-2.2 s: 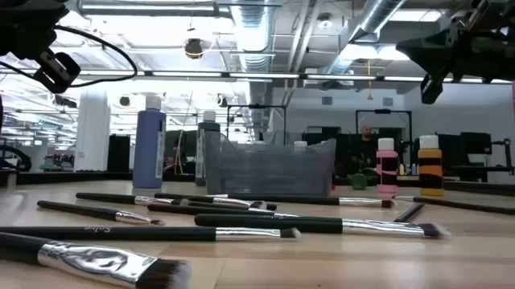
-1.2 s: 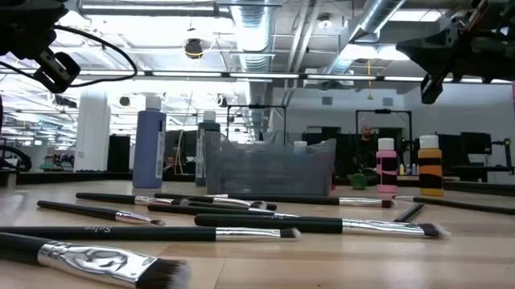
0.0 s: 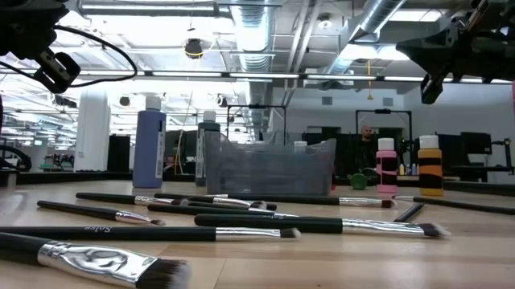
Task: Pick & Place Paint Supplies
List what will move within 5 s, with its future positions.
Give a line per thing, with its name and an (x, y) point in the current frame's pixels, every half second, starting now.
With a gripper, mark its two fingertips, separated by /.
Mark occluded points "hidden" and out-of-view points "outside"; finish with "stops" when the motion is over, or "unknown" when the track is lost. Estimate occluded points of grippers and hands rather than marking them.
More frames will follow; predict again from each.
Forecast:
long black-handled brush: (459, 204) (459, 204) (459, 204) (459, 204) (459, 204) (459, 204) (459, 204) (459, 204) (459, 204) (457, 193) (382, 121)
robot's left gripper: (62, 10)/(61, 10) (77, 13)/(76, 13) outside outside outside outside outside outside outside outside outside
robot's right gripper: (396, 47)/(396, 47) (397, 45)/(397, 45) outside (385, 29)/(384, 36) (378, 55)/(382, 61) (405, 113)/(414, 117) (389, 175)/(403, 174) (384, 198)/(398, 195) (390, 202)/(398, 201) (400, 200)/(401, 200) (354, 121)/(354, 121)

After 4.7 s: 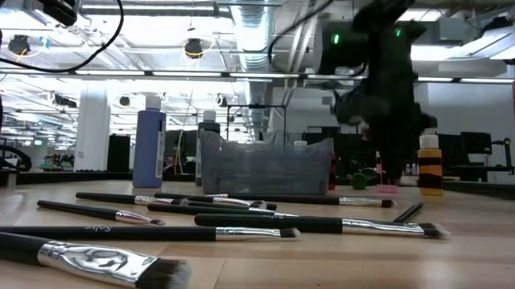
long black-handled brush: (455, 185) (334, 79) (288, 11) hidden hidden hidden hidden hidden hidden hidden hidden
robot's right gripper: (391, 179)/(391, 179) (305, 54)/(305, 54) outside outside outside outside outside outside/(247, 18) (363, 110)/(393, 105) (393, 171)/(438, 171) (387, 216)/(435, 216)

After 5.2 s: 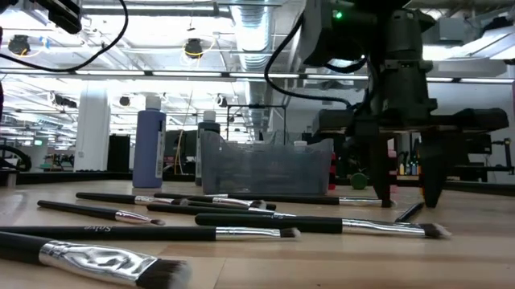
thin black-handled brush: (410, 213) (429, 215) (427, 206) (396, 196) (356, 201) (287, 206) (276, 208) (276, 208) (280, 208) (284, 208) (284, 208)
black brush with rounded bristles: (325, 201) (325, 201) (325, 201) (325, 201) (325, 201) (325, 201) (325, 201) (325, 201) (324, 200) (321, 179) hidden
robot's right gripper: (391, 222)/(432, 221) (394, 218)/(401, 218) (383, 203)/(383, 203) (367, 167)/(367, 167) (288, 64)/(288, 64) (306, 85)/(313, 87) (368, 169)/(384, 168) (386, 201)/(387, 196) (391, 217)/(391, 216) (391, 193)/(391, 193) (323, 82)/(323, 82)

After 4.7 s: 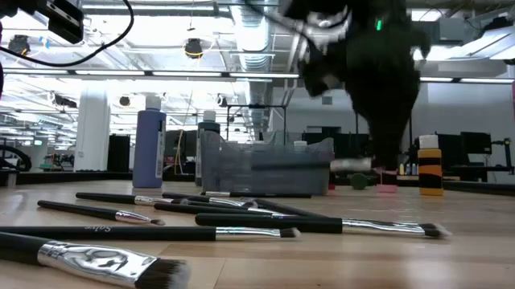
robot's right gripper: (383, 167)/(383, 167) (274, 31)/(274, 31) outside outside outside outside outside outside outside outside outside

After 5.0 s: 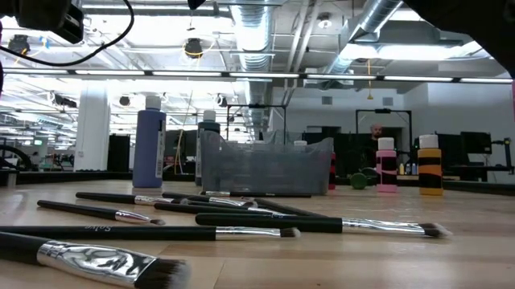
robot's right gripper: outside outside outside outside outside outside outside (281, 56)/(295, 66) (257, 134)/(280, 136) (260, 139)/(283, 139) (245, 144)/(270, 146)

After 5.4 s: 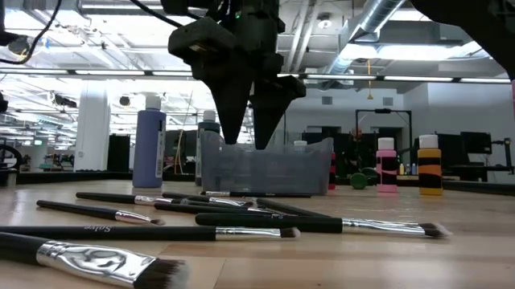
thin black-handled brush: (284, 208) (284, 208) (284, 208) (284, 208) (284, 208) (324, 204) (268, 136) hidden hidden hidden hidden
translucent gray plastic bin: (266, 165) (266, 165) (264, 164) (261, 162) (215, 162) stops
robot's right gripper: (232, 142)/(259, 147) (229, 139)/(258, 146) (216, 139)/(247, 148) (229, 201)/(259, 199) (241, 205)/(252, 204) (256, 197)/(256, 197) (231, 133)/(231, 133) outside outside outside outside

